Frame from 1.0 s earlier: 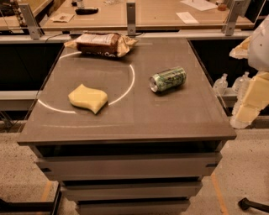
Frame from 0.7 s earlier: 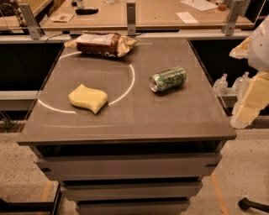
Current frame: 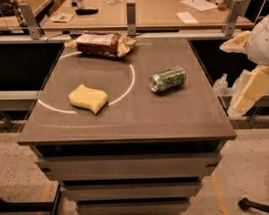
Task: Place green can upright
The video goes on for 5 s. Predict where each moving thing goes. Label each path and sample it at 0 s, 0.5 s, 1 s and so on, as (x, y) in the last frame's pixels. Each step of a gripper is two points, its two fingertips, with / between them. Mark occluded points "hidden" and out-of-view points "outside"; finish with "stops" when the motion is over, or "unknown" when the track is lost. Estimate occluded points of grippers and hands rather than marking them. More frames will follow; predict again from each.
robot gripper: (232, 114)/(221, 47) (215, 110)/(203, 47) (200, 105)/(188, 49) (197, 97)/(183, 47) (196, 90)/(177, 45) (190, 91)/(170, 49) (186, 92)/(168, 56) (182, 94)/(169, 64) (178, 95)/(169, 72) (178, 92)/(169, 72) (182, 89)/(175, 70)

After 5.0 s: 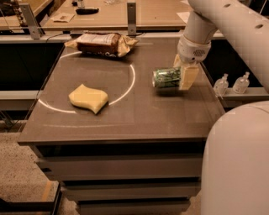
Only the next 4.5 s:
green can: (171, 78) (180, 67) (184, 63) (185, 63) (185, 63) (177, 67) (168, 77) (162, 85) (161, 86) (161, 87)
robot gripper: (182, 89)/(175, 70) (191, 81)/(185, 60) (191, 80)/(189, 58) (188, 83)/(188, 59) (185, 86)/(188, 60) (173, 89)/(179, 67) (163, 97)/(169, 76) (157, 104)/(164, 83) (156, 105)/(162, 85) (156, 107)/(162, 85)

